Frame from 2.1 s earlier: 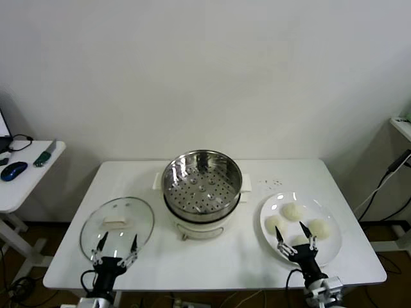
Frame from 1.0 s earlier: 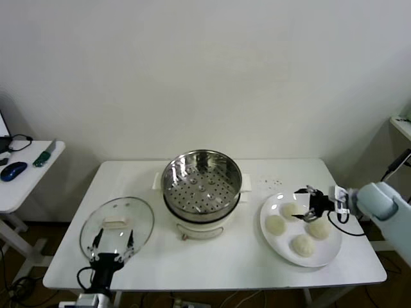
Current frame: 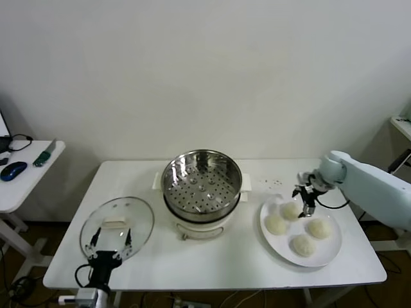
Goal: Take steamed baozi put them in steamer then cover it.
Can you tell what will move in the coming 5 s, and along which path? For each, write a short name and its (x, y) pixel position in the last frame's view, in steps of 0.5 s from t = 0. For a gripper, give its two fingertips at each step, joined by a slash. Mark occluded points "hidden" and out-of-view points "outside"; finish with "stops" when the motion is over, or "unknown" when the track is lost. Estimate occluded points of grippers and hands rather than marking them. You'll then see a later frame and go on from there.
white baozi: (292, 212) (292, 211) (290, 205) (276, 175) (250, 161) (221, 167) (203, 172) stops
robot's right gripper: (294, 198)/(300, 219) (292, 203)/(298, 222) (293, 200)/(299, 217) (273, 164)/(285, 180) (230, 144)/(249, 153) (198, 160)/(218, 162) (196, 171)/(215, 172) (196, 167)/(218, 169) (223, 145)/(242, 159) (278, 174)/(288, 196) (286, 207)/(293, 230)

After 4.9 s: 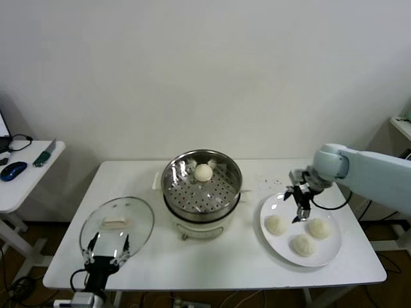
white baozi: (275, 225) (275, 225) (275, 225) (277, 219) (271, 180) (247, 175) (220, 180) (192, 186) (187, 188) stops
robot's left gripper: (98, 231)/(127, 233) (96, 237)/(125, 238) (96, 238)/(126, 238) (96, 239)/(125, 240) (100, 239)/(130, 240) (103, 237)/(132, 238) (100, 236)/(130, 238) (101, 235)/(131, 237) (102, 235)/(132, 237) (106, 239)/(136, 242) (104, 245)/(134, 248)
robot's right gripper: (287, 203)/(294, 225) (279, 215)/(285, 237) (277, 216)/(281, 236) (279, 214)/(282, 231) (275, 170)/(277, 187) (231, 149)/(233, 166) (196, 168)/(199, 185) (190, 178)/(193, 197) (202, 168)/(207, 188) (261, 173)/(270, 195) (298, 213)/(309, 237)

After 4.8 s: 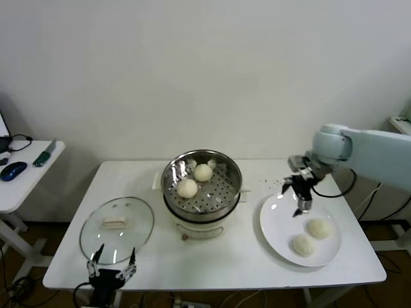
white baozi: (303, 245) (303, 245) (303, 245) (303, 241) (292, 208) (257, 177) (221, 184) (208, 195) (206, 198) (203, 201) (202, 202)
robot's left gripper: (103, 242)/(133, 245) (105, 247)/(135, 250) (105, 250)/(134, 253) (105, 249)/(134, 253) (108, 249)/(137, 253) (108, 249)/(137, 253) (107, 249)/(136, 253) (106, 250)/(135, 254) (108, 252)/(136, 256) (109, 249)/(138, 253) (110, 249)/(139, 253)
robot's right gripper: (287, 197)/(298, 220) (305, 227)/(315, 252) (303, 233)/(313, 257) (301, 236)/(310, 255) (289, 201)/(303, 218) (249, 164)/(269, 173) (209, 183)/(230, 185) (196, 201)/(217, 200) (193, 196)/(218, 195) (217, 165)/(239, 176) (285, 174)/(295, 196)

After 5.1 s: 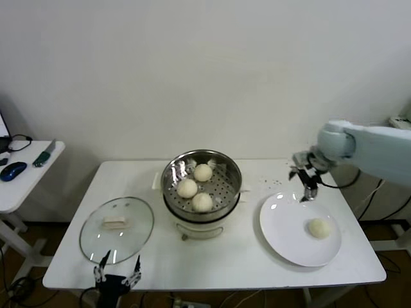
white baozi: (319, 228) (319, 228) (319, 228) (318, 226) (305, 201) (268, 165) (230, 163) (221, 181) (220, 185) stops
robot's left gripper: (110, 249)/(138, 253) (107, 253)/(136, 256) (106, 255)/(135, 258) (107, 255)/(135, 258) (108, 256)/(137, 259) (113, 257)/(142, 260) (113, 252)/(142, 255) (110, 251)/(139, 255) (111, 250)/(140, 254) (109, 246)/(138, 250) (106, 233)/(136, 237)
robot's right gripper: (295, 182)/(305, 205) (318, 211)/(326, 234) (320, 218)/(327, 241) (319, 220)/(324, 239) (309, 197)/(313, 215) (266, 153)/(268, 170) (229, 156)/(231, 173) (222, 175)/(226, 191) (222, 173)/(226, 192) (226, 147)/(226, 168) (236, 136)/(225, 156)

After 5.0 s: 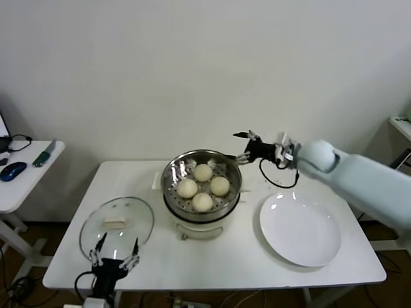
glass lid with white handle: (117, 230) (117, 230) (117, 230) (117, 230) (117, 229) (118, 227) (114, 227) (103, 217) (103, 195) (145, 176) (188, 174)
robot's left gripper: (106, 233)/(136, 237) (98, 218)/(127, 226) (112, 212)/(122, 230) (119, 207)/(121, 224) (117, 201)/(117, 217) (115, 199)/(116, 210) (115, 202)/(116, 204) (103, 192)/(104, 193) (94, 168)/(95, 169) (142, 147)/(142, 149) (188, 147)/(188, 149)
robot's right gripper: (236, 136)/(225, 156) (272, 143)/(251, 154) (308, 183)/(285, 188) (316, 203)/(293, 207) (316, 209)/(293, 213) (315, 213)/(291, 217) (313, 213)/(290, 217) (314, 210)/(290, 215) (312, 203)/(289, 209) (313, 199)/(290, 206) (318, 202)/(295, 208)

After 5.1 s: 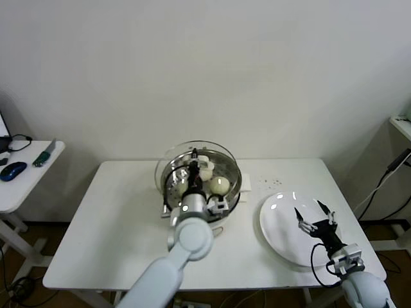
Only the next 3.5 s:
glass lid with white handle: (196, 175) (202, 180) stops
robot's left gripper: (194, 148)/(194, 150) (202, 153)/(203, 155) (200, 154)/(200, 156) (201, 156)/(201, 158) (201, 154)/(202, 161) (197, 150)/(199, 168) (176, 153)/(183, 173) (127, 168)/(148, 182)

